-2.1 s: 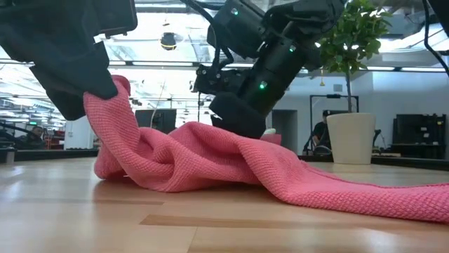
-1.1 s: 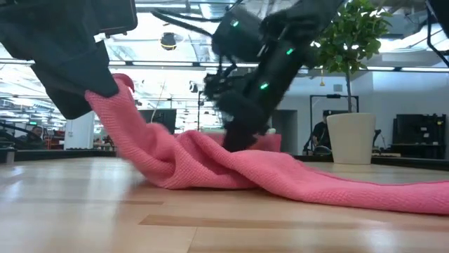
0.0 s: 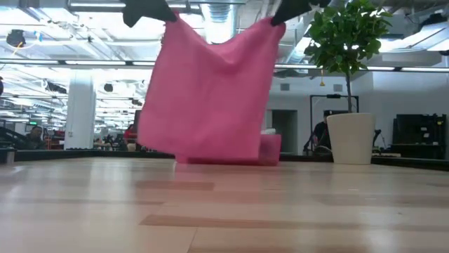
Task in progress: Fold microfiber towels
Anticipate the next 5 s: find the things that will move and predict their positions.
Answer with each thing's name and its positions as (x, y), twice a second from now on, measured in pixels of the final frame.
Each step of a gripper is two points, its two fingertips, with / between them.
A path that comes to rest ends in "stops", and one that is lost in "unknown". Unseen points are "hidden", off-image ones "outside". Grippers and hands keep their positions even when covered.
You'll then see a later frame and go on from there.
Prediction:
pink microfiber towel: (210, 102) (224, 120) (226, 142) (225, 147) (224, 145) (224, 153) (223, 159) (226, 164) (228, 167) stops
robot's left gripper: (176, 22)/(176, 22) (145, 69)/(145, 69) (123, 102)/(123, 102) (129, 102)/(129, 102) (140, 125)/(140, 125) (135, 140)/(135, 140) (145, 139)/(146, 140) (147, 132)/(154, 136) (173, 130)/(180, 130) (163, 152)/(167, 153) (156, 166)/(159, 165)
robot's right gripper: (273, 23)/(273, 23) (294, 45)/(295, 45) (318, 83)/(318, 83) (307, 79)/(307, 79) (293, 104)/(293, 104) (286, 132)/(286, 132) (287, 145)/(288, 144) (289, 140)/(291, 137) (281, 101)/(288, 100) (280, 143)/(288, 142) (300, 169)/(306, 164)

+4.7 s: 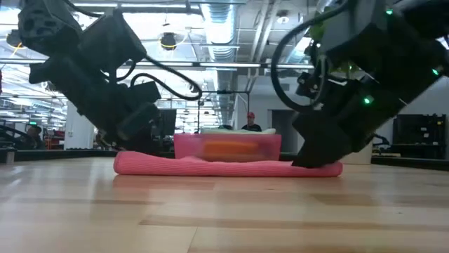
robot's left gripper: (155, 169)/(158, 169) (157, 143)/(160, 141) (161, 130)/(163, 128) (156, 134)/(158, 133) (158, 156)/(161, 156) stops
robot's right gripper: (293, 171)/(300, 168) (294, 129)/(300, 128) (176, 80)/(184, 80) (143, 155)/(154, 149) (142, 148)/(151, 144) (147, 140)/(157, 137) (147, 135)/(157, 134) (143, 169)/(155, 165) (128, 132)/(145, 128) (134, 157)/(150, 153) (132, 145)/(146, 141)

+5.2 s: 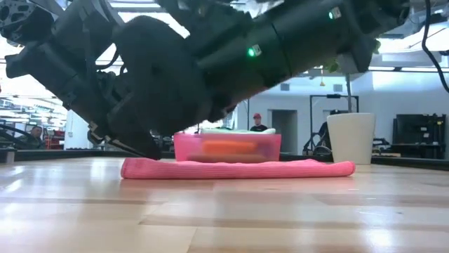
pink microfiber towel: (236, 169) (236, 169) (236, 169) (239, 169) (235, 166) (262, 158) (313, 147) (340, 144) (339, 150) (331, 160) (331, 165)
robot's left gripper: (158, 159)/(160, 158) (155, 163)/(158, 163) (155, 163)/(157, 163) (155, 164)/(157, 164) (180, 137)/(182, 134) (246, 112)/(248, 108) (281, 166)/(284, 164) (257, 102)/(259, 100) (243, 114)/(245, 113) (241, 115)/(243, 115) (247, 109)/(249, 108)
robot's right gripper: (116, 124)/(134, 121) (110, 141)/(136, 136) (118, 171)/(142, 160) (136, 185)/(146, 180) (157, 177)/(159, 177) (240, 41)/(241, 42) (319, 90)/(319, 90) (336, 88)/(337, 88) (318, 98)/(319, 97) (309, 136)/(311, 135) (309, 139)/(318, 135)

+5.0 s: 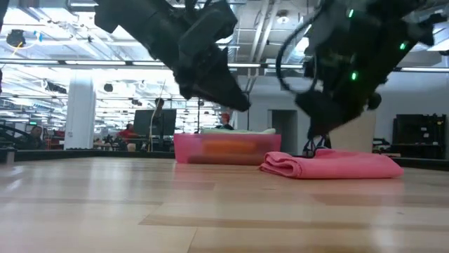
pink microfiber towel: (331, 165) (331, 165) (330, 164) (330, 166) (333, 168) (335, 169) (336, 170) (337, 172) (338, 174) (340, 174) (342, 175)
robot's left gripper: (247, 109)/(249, 108) (294, 117)/(298, 115) (271, 166)/(274, 166) (271, 163)/(275, 163) (272, 165)/(276, 165) (288, 108)/(292, 105) (283, 154)/(288, 153) (263, 178)/(270, 177) (272, 171)/(286, 163) (266, 143)/(295, 116) (261, 169)/(293, 146)
robot's right gripper: (309, 139)/(318, 135) (337, 119)/(346, 124) (345, 171)/(351, 171) (328, 134)/(334, 135) (330, 169)/(337, 167) (337, 123)/(341, 126) (361, 175)/(364, 176) (355, 143)/(357, 145) (407, 147)/(407, 154) (436, 139)/(447, 155) (410, 173)/(434, 188)

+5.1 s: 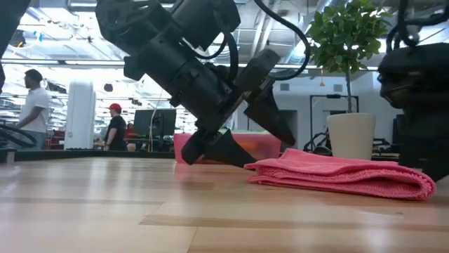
pink microfiber towel: (342, 175) (333, 169) (323, 162) (314, 156) (253, 114) (237, 116) (227, 124) (230, 127) (233, 127) stops
robot's left gripper: (262, 169)/(293, 145) (275, 187)/(308, 166) (287, 184)/(300, 176) (284, 141)/(284, 141) (246, 94)/(246, 94) (228, 105)/(228, 105) (216, 124)/(217, 123) (209, 129)/(219, 126) (203, 110)/(216, 105) (218, 106)/(227, 99) (221, 134)/(229, 129)
robot's right gripper: (399, 170)/(423, 185) (360, 173)/(383, 187) (350, 180)/(357, 184) (314, 137)/(315, 138) (271, 95)/(272, 95) (265, 105)/(266, 105) (249, 123)/(250, 123) (252, 118)/(258, 119) (245, 107)/(254, 109) (244, 122)/(252, 125) (252, 130)/(258, 131)

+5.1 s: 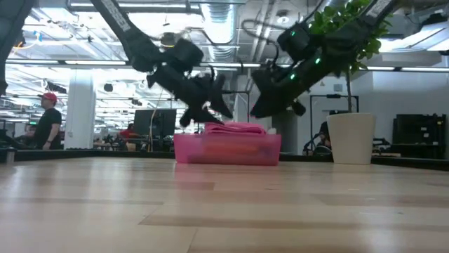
grey waffle-weave towel: hidden hidden hidden hidden hidden (320, 114) (328, 113) (333, 112) (306, 98) (241, 67) (203, 51)
robot's left gripper: (224, 125)/(232, 118) (230, 77)/(234, 64) (212, 39)/(208, 3) outside (232, 40)/outside (261, 23)/outside (262, 73)/(275, 49) (267, 109)/(278, 97) (262, 65)/(262, 65) outside outside
robot's right gripper: (250, 116)/(256, 118) (302, 75)/(306, 80) outside outside (405, 136)/(405, 136) outside outside outside outside (319, 7)/(319, 10) (297, 2)/(297, 4)

